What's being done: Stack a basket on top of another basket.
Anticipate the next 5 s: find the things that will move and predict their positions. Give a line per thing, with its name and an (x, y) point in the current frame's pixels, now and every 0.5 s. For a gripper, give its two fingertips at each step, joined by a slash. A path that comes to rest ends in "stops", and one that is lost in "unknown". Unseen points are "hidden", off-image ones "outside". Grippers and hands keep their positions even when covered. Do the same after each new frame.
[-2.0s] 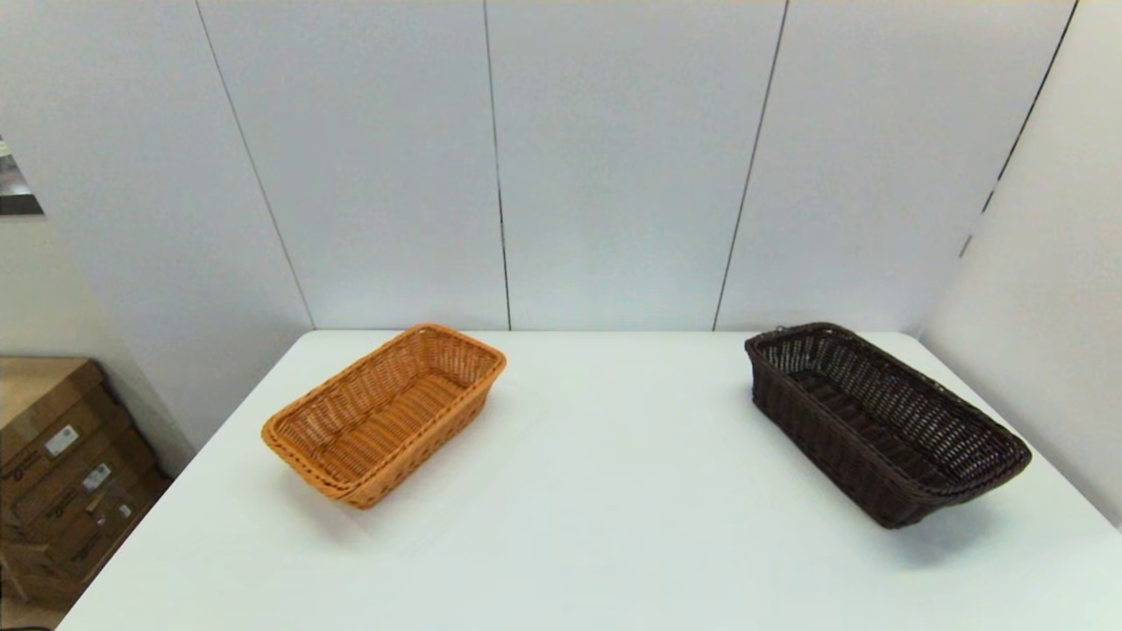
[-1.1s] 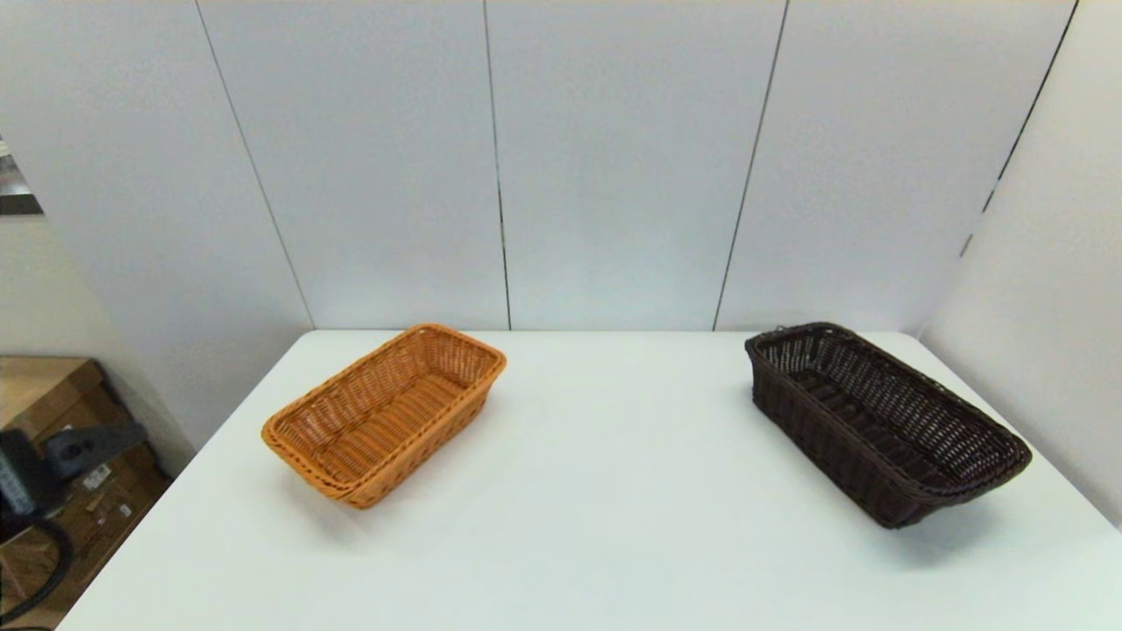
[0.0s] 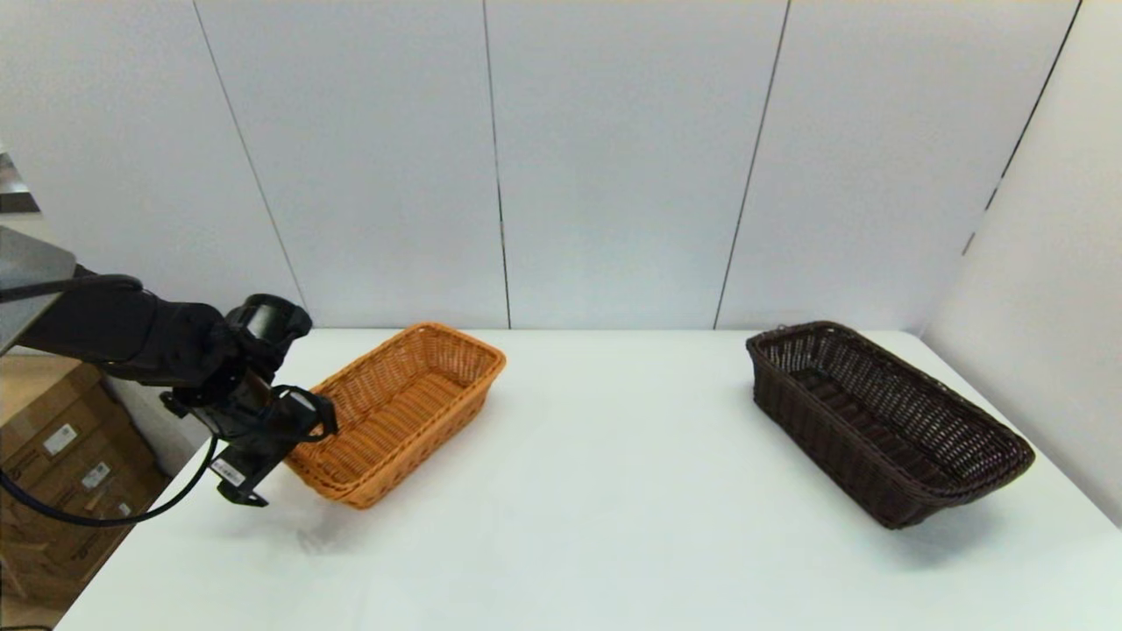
orange wicker basket: (386, 415) (386, 415) (386, 417) (397, 400) (435, 387) (495, 409) (559, 456) (587, 471) (588, 476) (584, 479) (581, 482)
robot's left gripper: (267, 499)/(330, 434) (283, 523)/(345, 460) (308, 505)/(334, 478) (334, 477)/(342, 468) (347, 437)/(354, 427) (388, 457)/(397, 450) (441, 481)/(451, 478) (473, 487)/(483, 485) (475, 497)/(485, 495) stops

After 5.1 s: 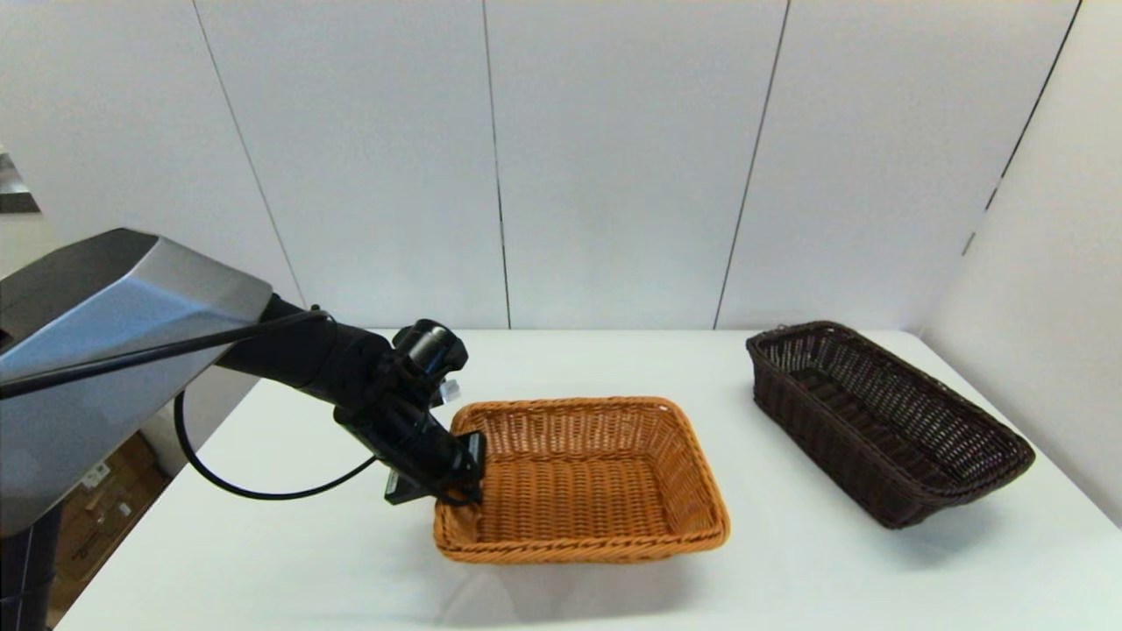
robot's left gripper: (469, 504)/(479, 502) (455, 502)/(498, 490) (432, 485)/(496, 470) (389, 443)/(467, 429) (251, 450)/(354, 433) outside/(121, 570) outside outside outside outside outside

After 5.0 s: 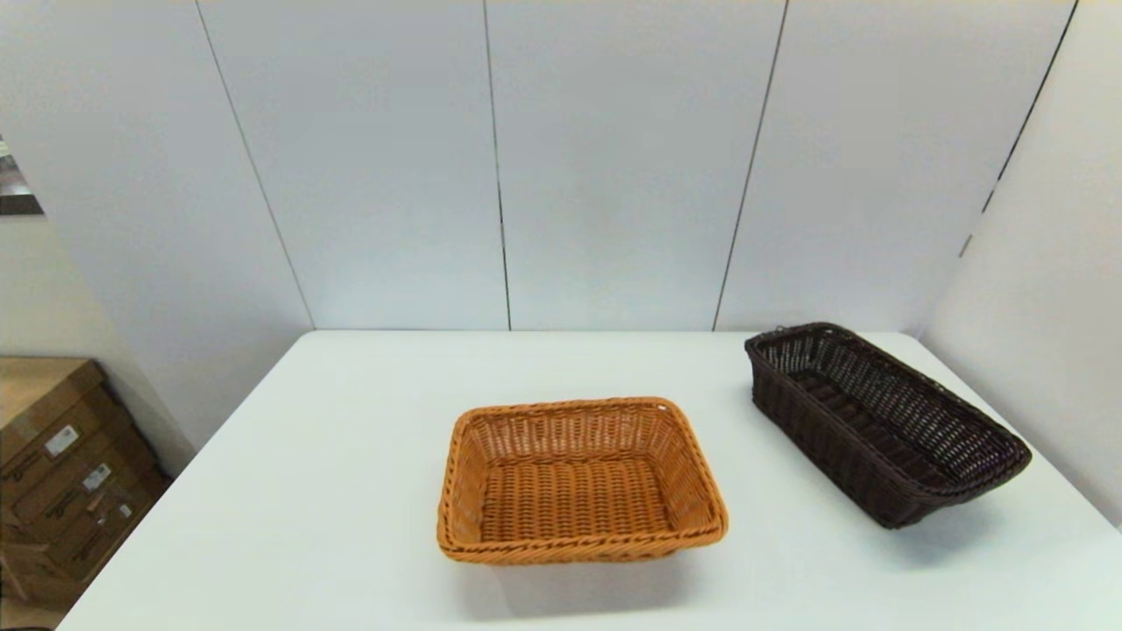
robot's right gripper: outside outside outside outside (989, 425)/(1119, 466) (925, 428)/(1036, 488) (944, 442)/(1046, 508) (937, 453)/(1034, 518) (929, 467)/(1025, 529) stops

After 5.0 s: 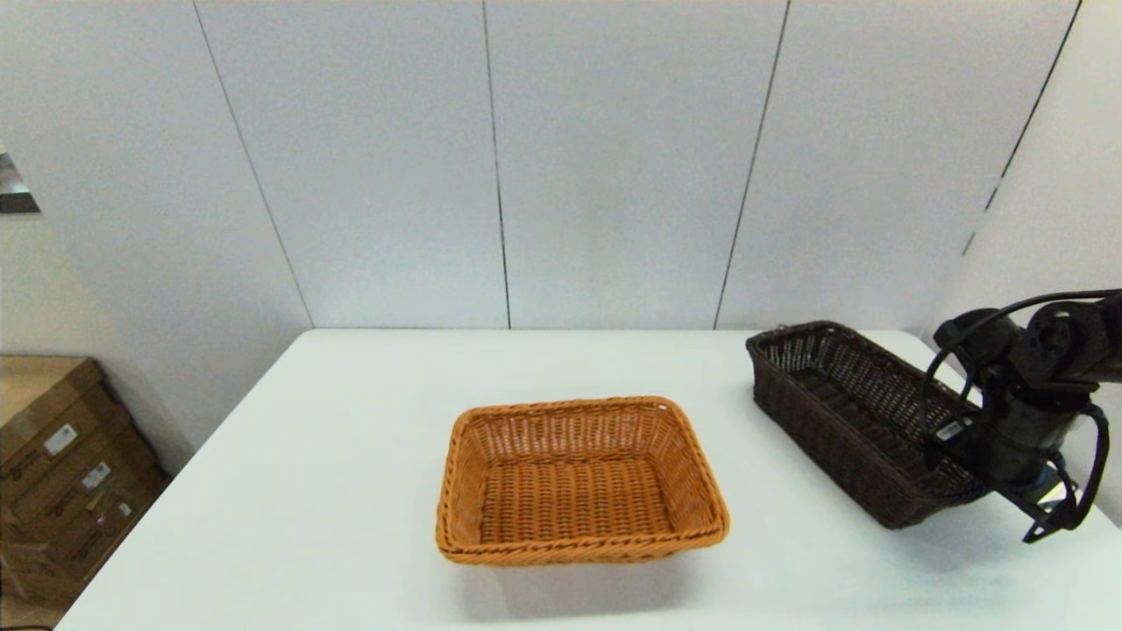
dark brown wicker basket: (882, 422) (882, 422) (881, 422) (882, 421) (890, 413) (901, 389) (913, 365) (918, 336) (899, 339) (866, 373) (805, 379)
robot's right gripper: (934, 470)/(1024, 536) (938, 475)/(1016, 535) (964, 502)/(976, 511) (964, 496)/(976, 506) (973, 476)/(983, 486) (990, 456)/(999, 467) (1008, 431)/(1016, 443) (1018, 397)/(1026, 410) (1024, 397)/(1033, 411) (983, 407)/(993, 417) (907, 388)/(916, 395)

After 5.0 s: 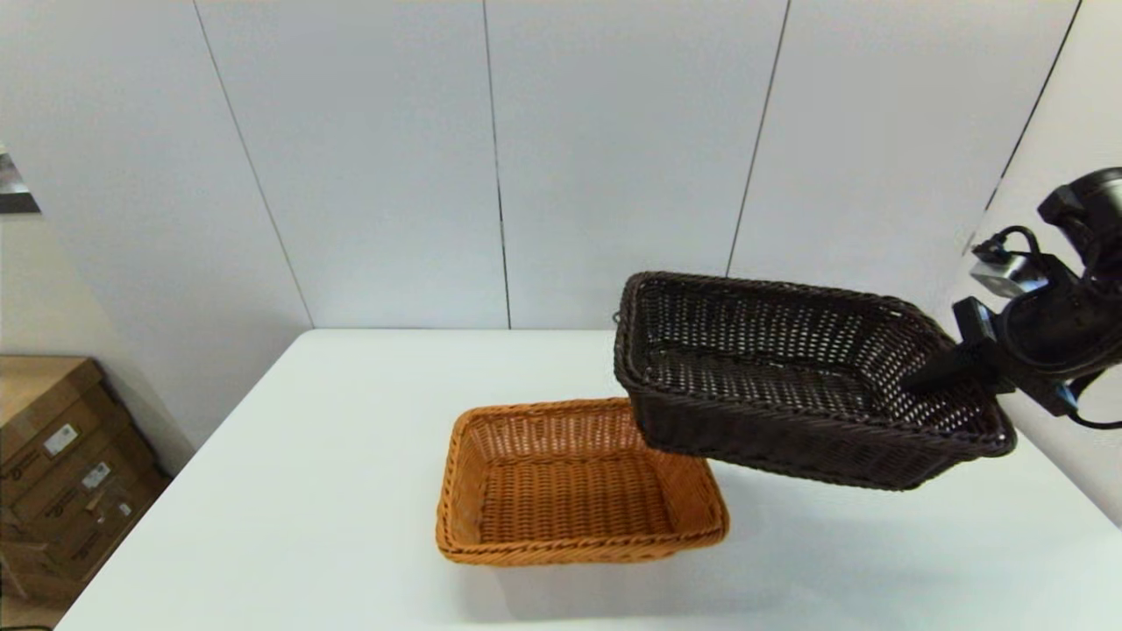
dark brown wicker basket: (805, 379) (736, 380) (668, 391) (629, 399) (608, 414) (587, 413) (573, 410) (571, 410) (576, 418) (581, 423) (582, 430)
robot's right gripper: (907, 388)/(916, 395) (831, 373)/(839, 378) (755, 383)/(764, 387) (726, 385)/(735, 389) (710, 393)/(720, 397) (695, 395)/(704, 399) (681, 395)/(690, 399) (674, 394)/(684, 398) (683, 402)/(692, 406) (685, 407)/(695, 411) (686, 414)/(695, 418)

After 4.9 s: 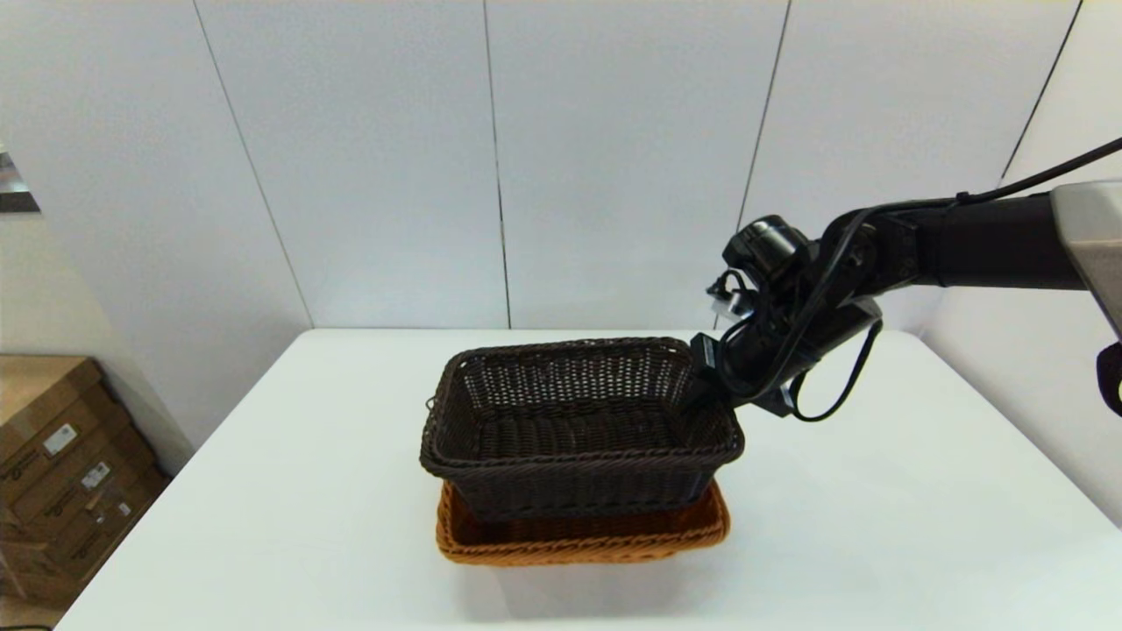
dark brown wicker basket: (582, 428) (582, 436) (582, 438) (579, 440) (579, 451) stops
robot's right gripper: (685, 411)/(695, 416) (685, 418)/(695, 422) (685, 420)/(694, 424) (683, 420)/(692, 424) (669, 413)/(711, 431) (675, 378)/(734, 405) (700, 339)/(769, 374) (786, 333)/(871, 369) (937, 336)/(1051, 370) outside outside

